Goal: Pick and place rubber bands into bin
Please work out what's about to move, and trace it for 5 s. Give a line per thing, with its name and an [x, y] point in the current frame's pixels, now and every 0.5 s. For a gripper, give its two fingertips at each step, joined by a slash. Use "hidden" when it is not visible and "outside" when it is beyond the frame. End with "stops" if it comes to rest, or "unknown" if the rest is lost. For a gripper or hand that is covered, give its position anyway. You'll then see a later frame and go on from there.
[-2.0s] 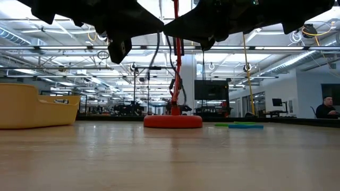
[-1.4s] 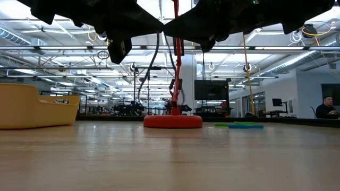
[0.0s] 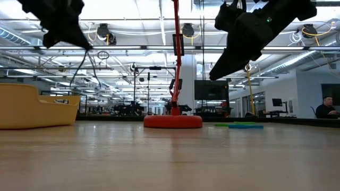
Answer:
black rubber band: [85, 73] [61, 78] [49, 91] [42, 93] [39, 96] [38, 100] stops
blue rubber band: [246, 127] [246, 127] [246, 127] [246, 127] [246, 127] [246, 127] [246, 127] [246, 127] [246, 127] [246, 127] [242, 119]
robot's left gripper: [93, 47]/[93, 47] [62, 59]/[62, 59] [36, 79]/[36, 79] [13, 84]/[13, 84] [4, 83]/[5, 83] [4, 83]/[8, 84] [12, 84]/[24, 88] [30, 88]/[42, 89] [34, 88]/[46, 89] stops
robot's right gripper: [211, 73]/[211, 76] [210, 74]/[211, 77] [211, 77]/[212, 79] [212, 79]/[213, 81] [212, 79]/[213, 81] [212, 79]/[213, 81] [222, 88]/[221, 87] [235, 102]/[238, 100] [252, 124]/[254, 122] [260, 128]/[260, 128] [249, 117]/[249, 117]

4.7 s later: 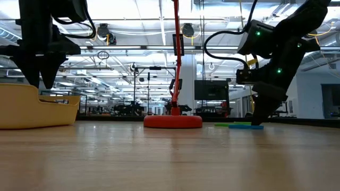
blue rubber band: [246, 127] [240, 114] [211, 73] [187, 38] [177, 24] [176, 29] [175, 33] [164, 41] [131, 63] [80, 71] [49, 84]
robot's left gripper: [36, 88]/[48, 89] [46, 88]/[57, 87] [107, 54]/[110, 43] [138, 39]/[137, 25] [166, 38]/[167, 21] [173, 27]/[174, 14] [173, 22]/[173, 22] [172, 23]/[172, 23] [151, 51]/[151, 51] [96, 70]/[96, 70] [58, 84]/[59, 84]
robot's right gripper: [259, 127]/[259, 127] [239, 102]/[239, 102] [207, 55]/[207, 55] [185, 37]/[185, 37] [182, 28]/[182, 28] [182, 28]/[182, 28] [182, 28]/[182, 28] [182, 25]/[182, 32] [188, 45]/[189, 55] [197, 64]/[199, 71] [200, 69]/[201, 73]

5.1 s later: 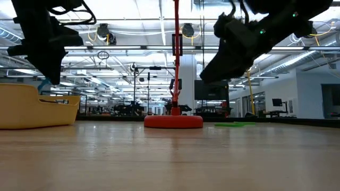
blue rubber band: [44, 87] hidden hidden hidden [40, 100] stops
green rubber band: [229, 125] [229, 125] [229, 125] [229, 125] [229, 125] [229, 125] [231, 125] [230, 125] [230, 120] [222, 95] [205, 63]
robot's left gripper: [57, 84]/[58, 84] [45, 93]/[48, 94] [38, 102]/[41, 102] [33, 102]/[41, 103] [33, 101]/[48, 103] [33, 101]/[48, 103] [33, 101]/[48, 103] [33, 101]/[48, 103] [43, 94]/[56, 94] [64, 77]/[75, 72] [108, 41]/[110, 25]
robot's right gripper: [201, 75]/[203, 79] [214, 98]/[217, 98] [220, 104]/[223, 102] [226, 109]/[228, 106] [228, 111]/[230, 110] [237, 120]/[238, 119] [236, 121]/[237, 119] [237, 121]/[237, 121] [235, 116]/[235, 116] [225, 87]/[225, 87] [204, 44]/[204, 44]

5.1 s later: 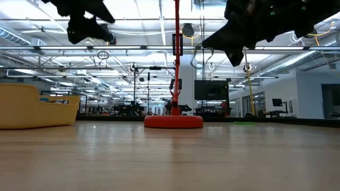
green rubber band: [202, 57] [198, 60] [199, 62] [199, 62] [198, 59] [197, 56] [199, 55] [198, 51] [198, 54] [199, 56] [178, 56]
robot's left gripper: [113, 40]/[114, 23] [137, 70]/[140, 57] [171, 62]/[172, 57] [175, 55]/[177, 51] [175, 52]/[178, 48] [173, 50]/[177, 47] [192, 50]/[198, 50] [202, 51]/[210, 52] [204, 54]/[206, 54] [205, 54]/[205, 54] [191, 62]/[191, 62]
robot's right gripper: [203, 43]/[203, 43] [197, 47]/[197, 47] [198, 46]/[198, 46] [198, 46]/[198, 46] [197, 42]/[197, 42] [197, 42]/[197, 42] [196, 39]/[196, 39] [199, 36]/[199, 36] [199, 36]/[199, 36] [198, 29]/[198, 33] [203, 15]/[199, 35]

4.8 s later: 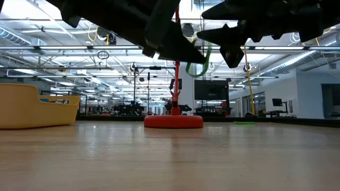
green rubber band: [199, 57] [147, 55] [84, 65] [44, 75] [38, 84] [32, 94] [32, 97] stops
robot's left gripper: [203, 58]/[204, 58] [155, 58]/[155, 58] [86, 68]/[86, 68] [35, 85]/[35, 85] [27, 93]/[29, 94] [25, 93]/[28, 94] [23, 91]/[32, 96] [40, 81]/[52, 81] [68, 76]/[78, 72] stops
robot's right gripper: [201, 19]/[197, 36] [210, 14]/[204, 32] [207, 28]/[203, 42] [205, 43]/[204, 54] [205, 44]/[204, 55] [208, 50]/[206, 60] [207, 53]/[206, 61] [213, 82]/[217, 86] [233, 97]/[240, 98] [230, 113]/[237, 112] [231, 120]/[235, 120]

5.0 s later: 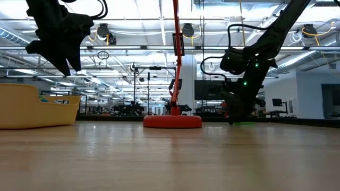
green rubber band: [244, 123] [243, 122] [227, 109] [220, 91] [198, 64] [196, 60] [196, 58] [195, 56] [195, 57] [187, 62] [161, 55]
robot's left gripper: [70, 76]/[80, 71] [70, 76]/[80, 71] [73, 75]/[82, 70] [85, 70]/[93, 62] [88, 65]/[93, 56] [147, 54]/[146, 40] [187, 61]/[192, 49] [188, 63]/[194, 52] [191, 58]/[191, 57] [191, 58]/[191, 57] [183, 51]/[183, 51]
robot's right gripper: [231, 120]/[235, 120] [235, 120]/[235, 120] [224, 97]/[224, 97] [216, 76]/[216, 76] [195, 42]/[195, 42] [192, 41]/[192, 41] [192, 36]/[192, 36] [193, 35]/[193, 35] [193, 35]/[193, 35] [194, 30]/[193, 39] [208, 19]/[200, 43]

